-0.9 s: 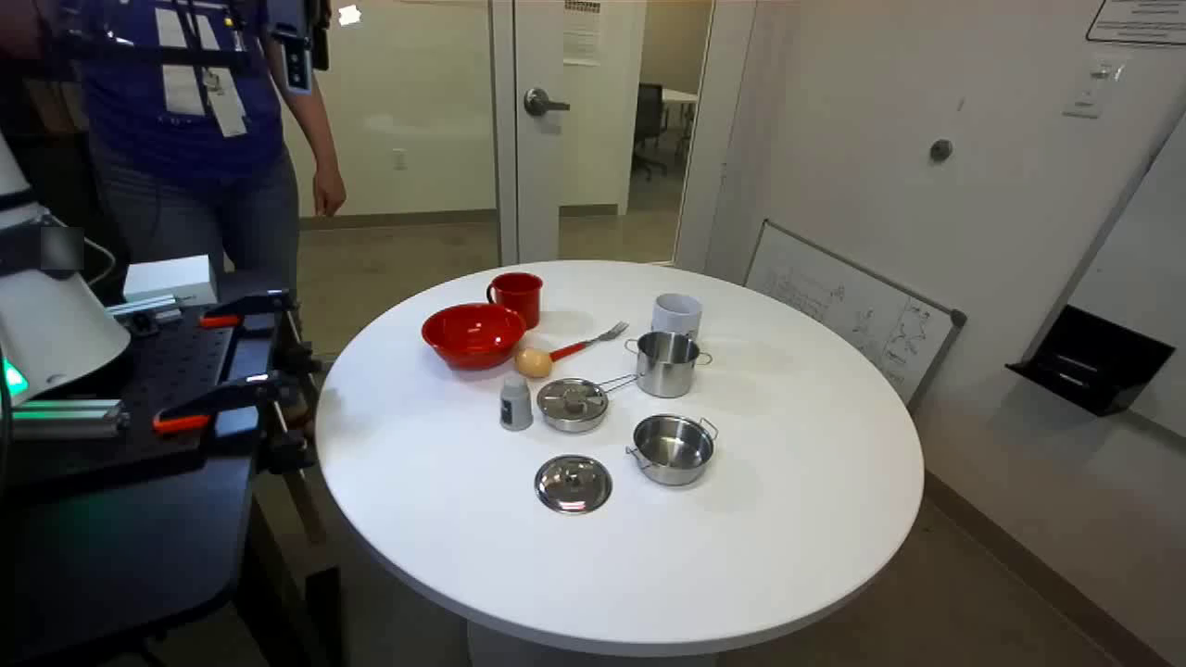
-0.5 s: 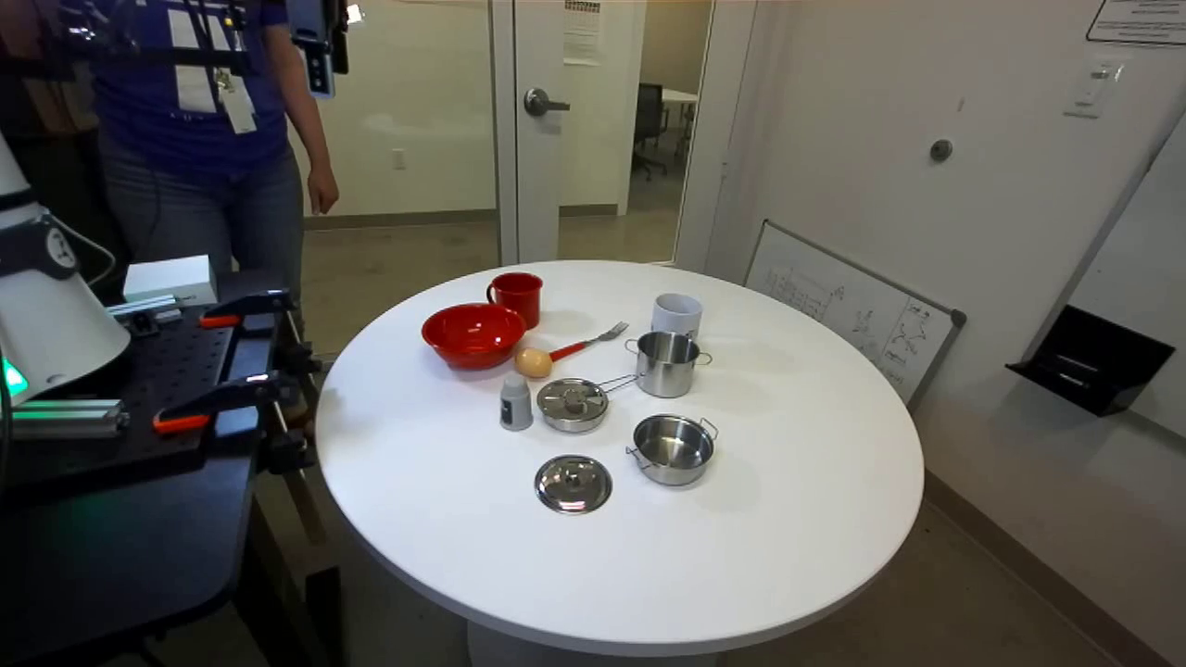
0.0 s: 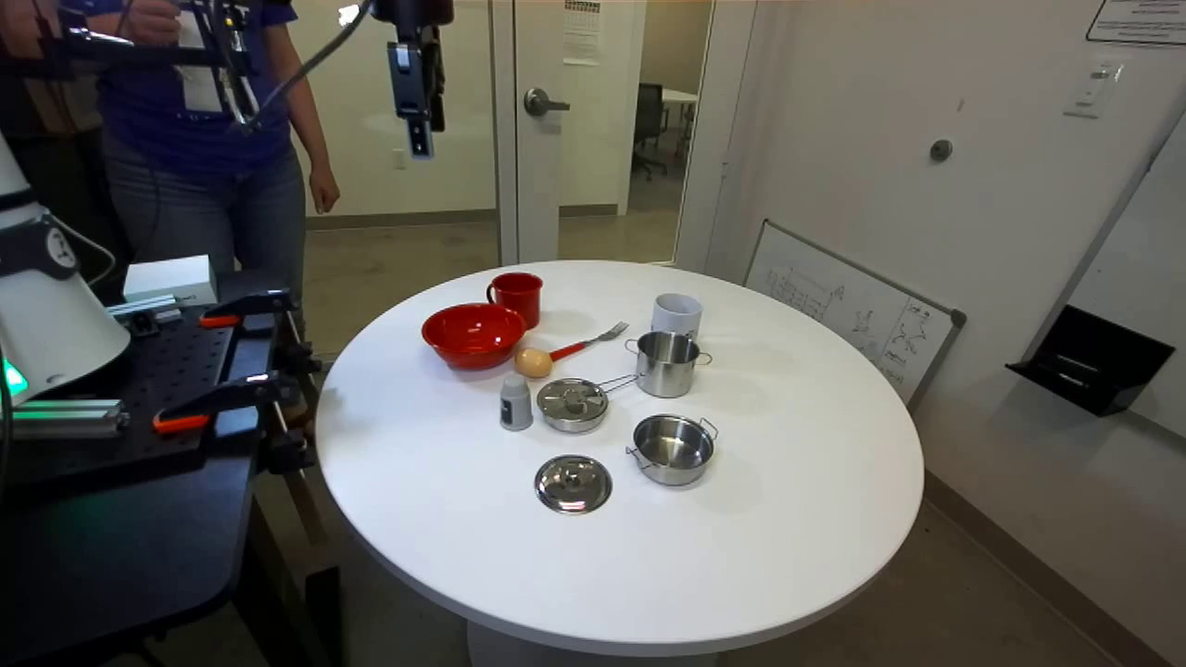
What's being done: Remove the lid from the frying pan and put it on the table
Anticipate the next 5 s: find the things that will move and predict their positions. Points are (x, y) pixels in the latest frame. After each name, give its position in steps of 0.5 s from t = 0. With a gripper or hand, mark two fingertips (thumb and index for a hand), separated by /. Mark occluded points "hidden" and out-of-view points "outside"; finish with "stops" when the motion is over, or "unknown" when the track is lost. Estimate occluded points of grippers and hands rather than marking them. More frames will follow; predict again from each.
human hand on the left: (169, 6)/(182, 13) (226, 72)/(244, 79) (180, 44)/(196, 53) (126, 10)/(139, 21) (110, 17)/(124, 28) (98, 27)/(111, 38) (85, 37)/(98, 48) (96, 50)/(108, 60) (106, 61)/(117, 70) stops
gripper: (425, 158)/(436, 133) (496, 232)/(507, 207) (527, 315)/(536, 289) (557, 356)/(566, 329) (556, 364)/(566, 337) (551, 381)/(564, 353) (549, 391)/(563, 363) (553, 399)/(567, 370) (558, 406)/(571, 377) (563, 407)/(569, 394) (568, 401)/(568, 400)

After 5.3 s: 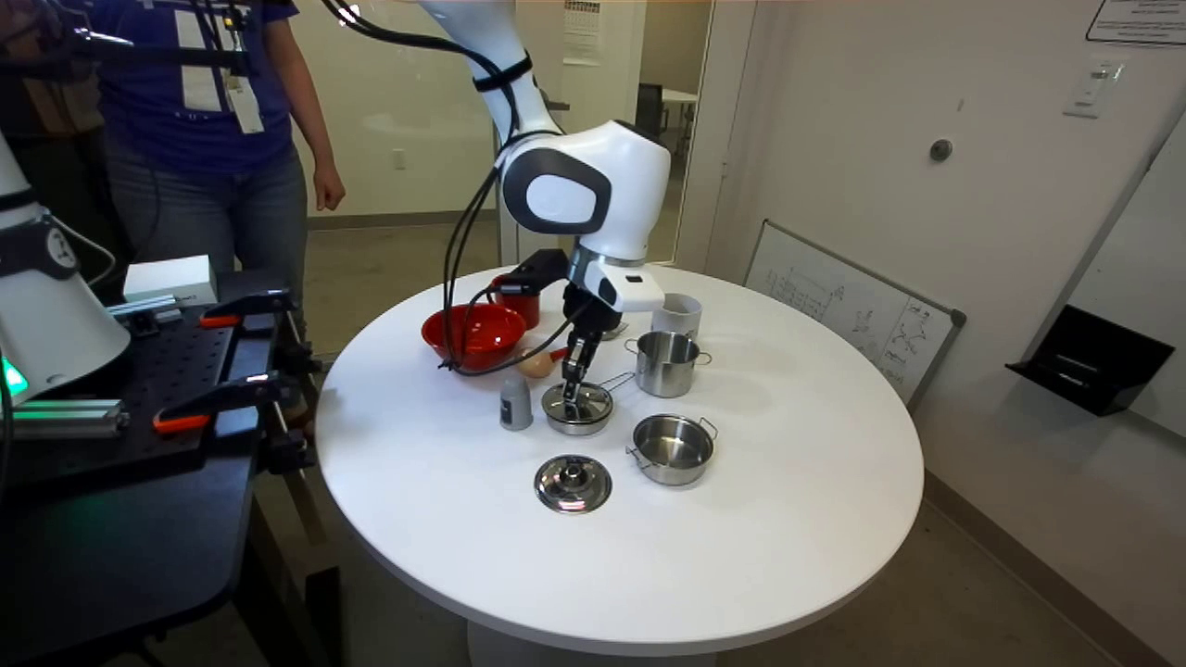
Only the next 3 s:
steel frying pan lid: (578, 402) (554, 390) (530, 382) (499, 401) (469, 419) (447, 437) (445, 448)
human hand on the left: (100, 61)/(113, 70) (66, 37)/(80, 48) (39, 18)/(54, 29) (55, 27)/(70, 38) (71, 36)/(86, 46) (80, 46)/(95, 55) (78, 54)/(91, 63)
gripper: (570, 399)/(570, 399) (568, 371)/(568, 371) (518, 379)/(519, 378) (462, 400)/(463, 400) (441, 420)/(442, 420) (445, 427)/(447, 426) (428, 447)/(462, 432)

